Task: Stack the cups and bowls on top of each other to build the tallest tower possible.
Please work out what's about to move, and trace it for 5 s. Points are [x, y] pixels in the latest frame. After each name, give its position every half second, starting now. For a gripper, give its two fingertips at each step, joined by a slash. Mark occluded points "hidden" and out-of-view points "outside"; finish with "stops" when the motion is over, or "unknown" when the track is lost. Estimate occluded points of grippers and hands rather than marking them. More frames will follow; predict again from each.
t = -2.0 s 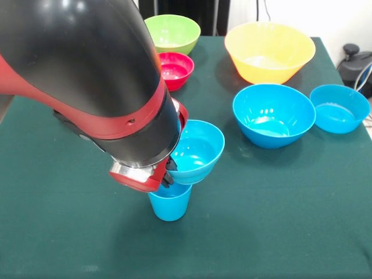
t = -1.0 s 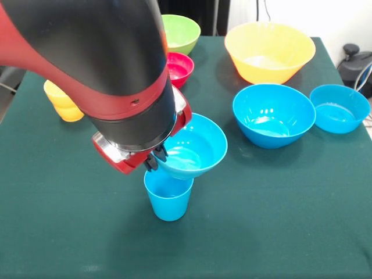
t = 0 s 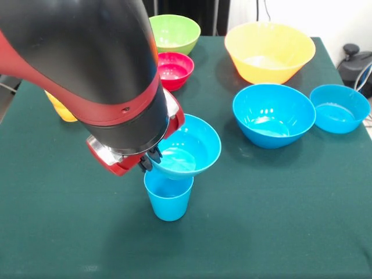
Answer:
small blue bowl: [183, 147] [177, 151] [173, 156] [164, 159] [178, 163] [191, 166] [195, 166] [191, 165] [190, 165] stops
gripper: [155, 163]/[155, 163] [149, 166]/[149, 166] [146, 172]/[146, 172] [138, 175]/[138, 175] [152, 179]/[152, 179] [166, 183]/[166, 183] [170, 184]/[170, 184] [167, 184]/[167, 184] stops

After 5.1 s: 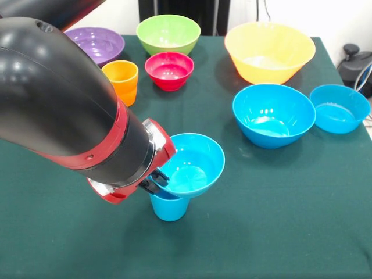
small blue bowl: [188, 165] [189, 166] [187, 166] [185, 166] [184, 166] [183, 166] [183, 164] [182, 161] [180, 159] [184, 159] [187, 160]
gripper: [164, 185]/[164, 185] [164, 184]/[164, 184] [163, 184]/[163, 184] [161, 184]/[161, 184] [159, 184]/[159, 184] [159, 184]/[159, 184] [158, 182]/[158, 182] [157, 178]/[157, 178] [154, 175]/[154, 175] [158, 176]/[158, 176] [161, 177]/[161, 177]

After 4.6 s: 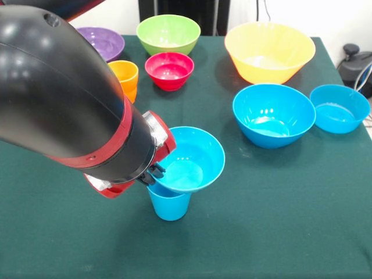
small blue bowl: [186, 159] [187, 160] [183, 162] [175, 161] [170, 160] [169, 161] [165, 160] [164, 159] [168, 159] [175, 159] [177, 159]
gripper: [160, 176]/[160, 176] [161, 177]/[161, 177] [154, 178]/[154, 178] [146, 178]/[146, 178] [142, 178]/[142, 178] [142, 178]/[142, 178] [140, 177]/[140, 177] [136, 177]/[136, 177] [143, 178]/[143, 178] [151, 178]/[151, 178] [152, 177]/[152, 177]

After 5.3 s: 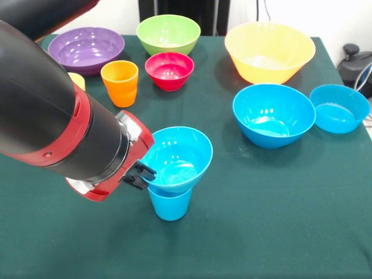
small blue bowl: [176, 159] [170, 166] [162, 163] [159, 161] [160, 161] [159, 165] [154, 165] [153, 164] [147, 164] [145, 165] [149, 167]
blue cup: [170, 193] [170, 194] [167, 193] [165, 191] [166, 190] [165, 192] [163, 192] stops
gripper: [152, 179]/[152, 179] [147, 185]/[147, 185] [139, 181]/[139, 181] [135, 178]/[135, 178] [142, 179]/[142, 179] [138, 182]/[138, 182] [132, 182]/[132, 182] [133, 180]/[133, 180] [127, 181]/[127, 181] [124, 183]/[124, 183] [129, 184]/[129, 184]

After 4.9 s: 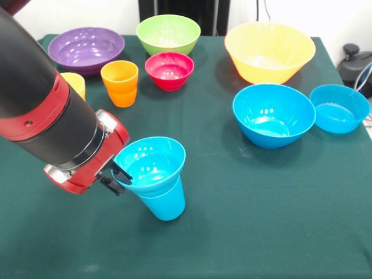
small blue bowl: [149, 167] [149, 168] [147, 166] [149, 166] [159, 167] [167, 168] [167, 166] [168, 164] [170, 162] [173, 161] [174, 162]
blue cup: [162, 193] [162, 194] [161, 193] [162, 192] [165, 194] [169, 194] [170, 193] [170, 191] [171, 190] stops
gripper: [128, 184]/[128, 184] [129, 185]/[129, 185] [126, 181]/[126, 181] [126, 181]/[126, 181] [133, 181]/[133, 181] [146, 182]/[146, 182] [144, 179]/[144, 179] [145, 176]/[145, 176] [149, 174]/[149, 174] [152, 176]/[152, 176] [153, 176]/[153, 176]

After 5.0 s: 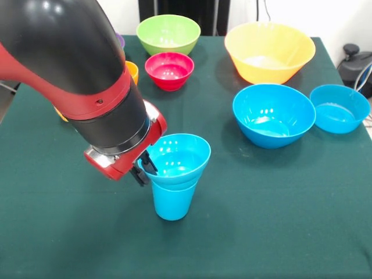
small blue bowl: [174, 162] [169, 164] [149, 158] [135, 156] [146, 156] [161, 158] [162, 157] [160, 156] [163, 156] [162, 154] [158, 152]
blue cup: [173, 189] [170, 192] [161, 187] [154, 185] [159, 185] [165, 187] [166, 186] [164, 185] [166, 185] [166, 184] [164, 183]
gripper: [153, 176]/[153, 176] [143, 176]/[143, 176] [126, 171]/[126, 171] [118, 169]/[118, 169] [138, 171]/[138, 171] [144, 170]/[144, 170] [139, 169]/[139, 169] [139, 169]/[139, 169] [141, 168]/[141, 168] [142, 166]/[142, 166] [137, 167]/[137, 167]

